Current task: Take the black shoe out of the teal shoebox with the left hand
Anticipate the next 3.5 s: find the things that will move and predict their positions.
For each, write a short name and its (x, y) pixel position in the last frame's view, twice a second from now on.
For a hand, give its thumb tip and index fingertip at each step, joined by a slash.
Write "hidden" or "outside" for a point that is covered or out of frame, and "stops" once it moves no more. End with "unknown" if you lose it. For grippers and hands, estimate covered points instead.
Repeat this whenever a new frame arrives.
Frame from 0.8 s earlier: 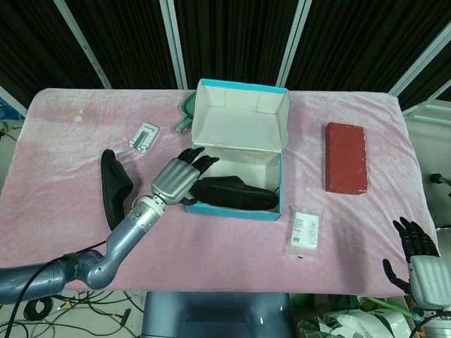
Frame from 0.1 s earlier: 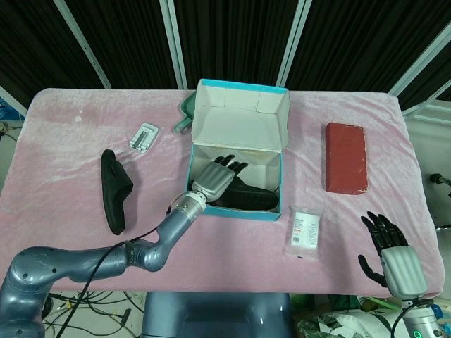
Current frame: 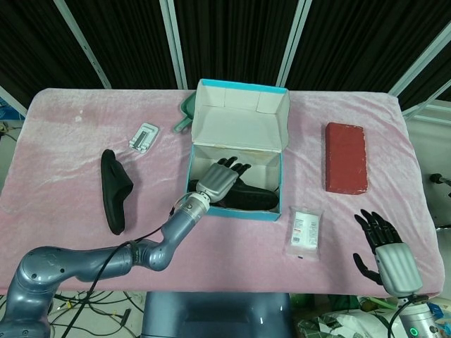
black slipper shoe: (234, 194) (236, 192) (239, 189) (238, 177) (197, 165) (145, 174) (138, 192) (135, 197)
black slipper shoe: (116, 190) (116, 190) (116, 190) (116, 190) (116, 190) (116, 190) (108, 191) (101, 195)
left robot hand: (225, 202)/(251, 166) (228, 199)/(245, 177) (228, 196)/(248, 175) (220, 188)/(242, 160) (176, 181)/(197, 146) (129, 190)/(142, 156) (131, 196)/(138, 161) (104, 201)/(107, 155)
right robot hand: (355, 254)/(355, 215) (330, 237)/(321, 203) (304, 227)/(291, 199) (302, 220)/(289, 194) (319, 215)/(310, 183) (340, 219)/(335, 184) (361, 227)/(360, 193) (388, 229)/(391, 195)

